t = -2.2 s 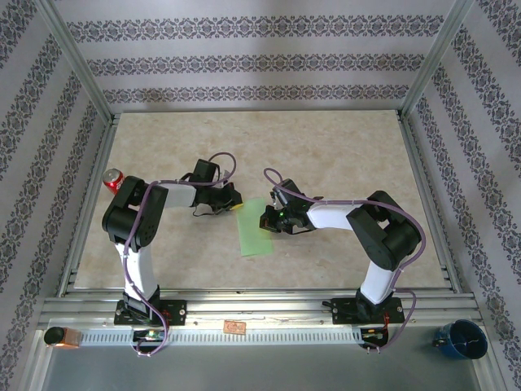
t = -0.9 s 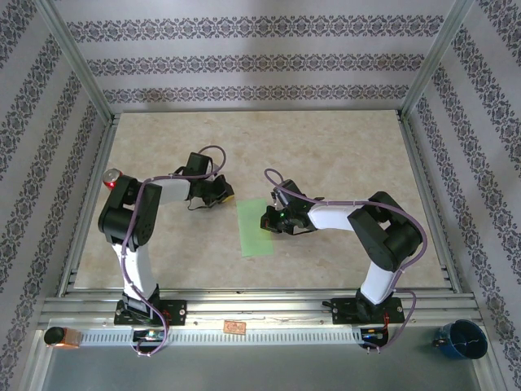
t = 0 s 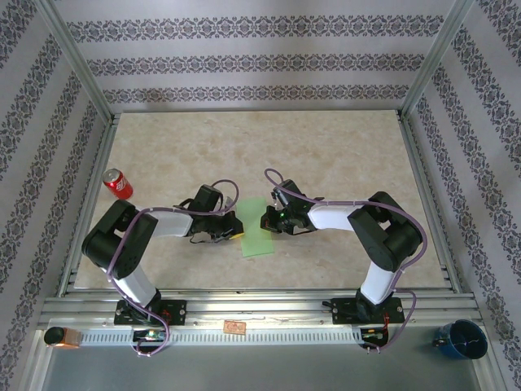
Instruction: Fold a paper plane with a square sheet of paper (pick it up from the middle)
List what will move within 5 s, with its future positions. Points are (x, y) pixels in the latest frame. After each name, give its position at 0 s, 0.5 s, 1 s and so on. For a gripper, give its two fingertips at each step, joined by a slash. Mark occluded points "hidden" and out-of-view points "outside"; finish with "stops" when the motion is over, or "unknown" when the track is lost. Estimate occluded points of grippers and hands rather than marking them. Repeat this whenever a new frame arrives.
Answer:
robot's left gripper: (243, 233)/(244, 233) (248, 233)/(249, 232) (246, 246)/(247, 246) (250, 249)/(252, 249) (244, 254)/(246, 254) (239, 216)/(241, 216) (244, 208)/(246, 207) stops
robot's right gripper: (262, 226)/(263, 226) (263, 226)/(263, 226) (263, 226)/(263, 226) (263, 226)/(263, 226) (262, 226)/(263, 226) (265, 224)/(266, 225) (275, 239)/(279, 240) (272, 243)/(278, 245) (273, 246)/(279, 250) (269, 242)/(275, 245) (274, 249)/(280, 253)

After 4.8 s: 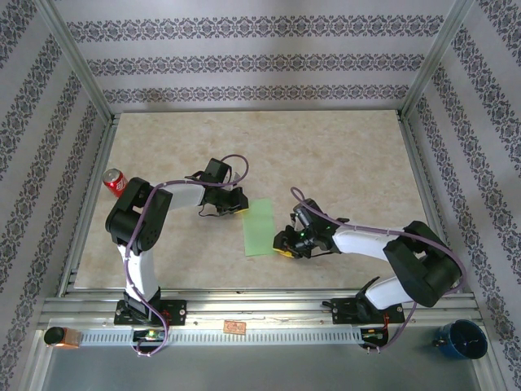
robot's left gripper: (246, 208)/(247, 208) (246, 208)/(247, 208) (246, 208)/(247, 208) (246, 208)/(247, 208) (246, 208)/(247, 208) (246, 208)/(247, 207) (246, 208)/(247, 207) (246, 208)/(247, 207) (246, 208)/(247, 207) (246, 208)/(247, 207) (250, 197)/(253, 196)
robot's right gripper: (274, 247)/(280, 251) (272, 249)/(279, 253) (272, 245)/(278, 249) (272, 247)/(278, 250) (268, 239)/(273, 243) (274, 248)/(280, 251) (268, 243)/(273, 246) (273, 247)/(279, 250) stops

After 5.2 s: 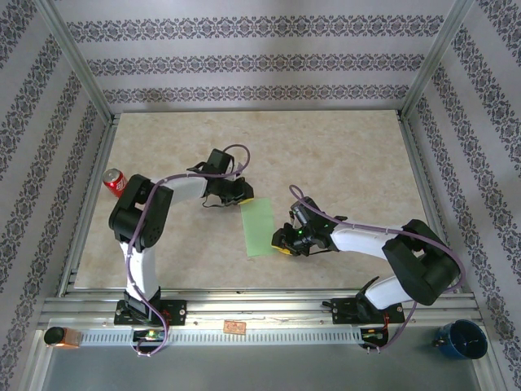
robot's left gripper: (250, 198)/(253, 197) (249, 204)/(251, 203) (248, 204)/(251, 203) (249, 203)/(251, 202) (249, 203)/(251, 202) (255, 199)/(259, 197) (255, 189)/(264, 189) (247, 206)/(258, 208) (265, 231)/(275, 246) (264, 237)/(272, 254) (266, 231)/(271, 243)
robot's right gripper: (272, 245)/(279, 248) (273, 246)/(280, 250) (273, 247)/(280, 251) (272, 246)/(279, 250) (268, 235)/(275, 240) (268, 225)/(272, 229) (270, 222)/(271, 224) (269, 223)/(269, 224) (265, 217)/(267, 220) stops

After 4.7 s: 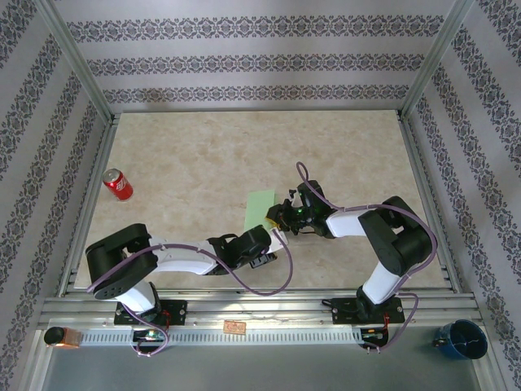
robot's left gripper: (265, 233)/(273, 249) (266, 232)/(270, 241) (268, 236)/(268, 236) (269, 224)/(269, 224) (271, 225)/(271, 225) (271, 227)/(271, 227) (266, 225)/(266, 225) (258, 229)/(258, 229) (258, 230)/(258, 230) (256, 227)/(256, 228) (257, 223)/(257, 223)
robot's right gripper: (265, 217)/(267, 220) (265, 217)/(267, 220) (266, 219)/(268, 222) (283, 213)/(288, 218) (282, 234)/(282, 234) (276, 240)/(277, 240) (278, 240)/(278, 240) (279, 239)/(280, 239) (275, 240)/(276, 240) stops

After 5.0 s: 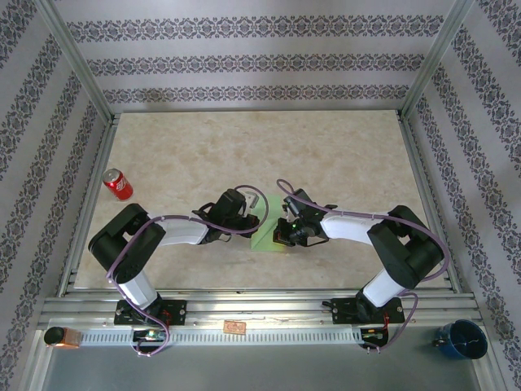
robot's right gripper: (275, 241)/(275, 241) (275, 241)/(275, 241) (275, 241)/(275, 241) (275, 241)/(275, 241) (275, 228)/(276, 229) (268, 225)/(269, 225) (263, 224)/(264, 224) (266, 227)/(266, 227) (275, 224)/(275, 224) (277, 218)/(278, 218) (281, 220)/(281, 221)

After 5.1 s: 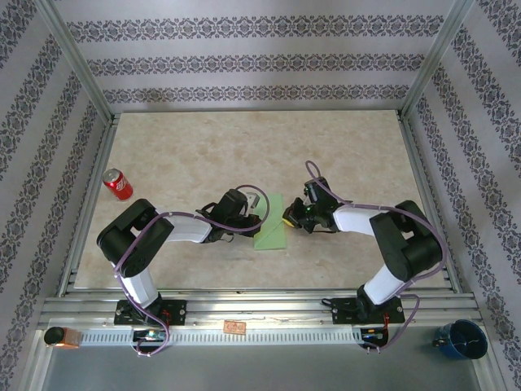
robot's left gripper: (259, 225)/(259, 225) (259, 225)/(259, 225) (252, 222)/(260, 224) (268, 225)/(268, 225) (271, 235)/(271, 235) (265, 242)/(266, 242) (260, 247)/(260, 247) (254, 247)/(254, 247) (263, 238)/(263, 237) stops
robot's right gripper: (283, 218)/(283, 218) (273, 226)/(273, 226) (272, 226)/(272, 226) (272, 226)/(272, 226) (272, 226)/(272, 226) (272, 226)/(272, 226) (272, 226)/(272, 226) (272, 226)/(272, 226) (272, 226)/(272, 226) (269, 224)/(270, 225) (274, 220)/(275, 221)

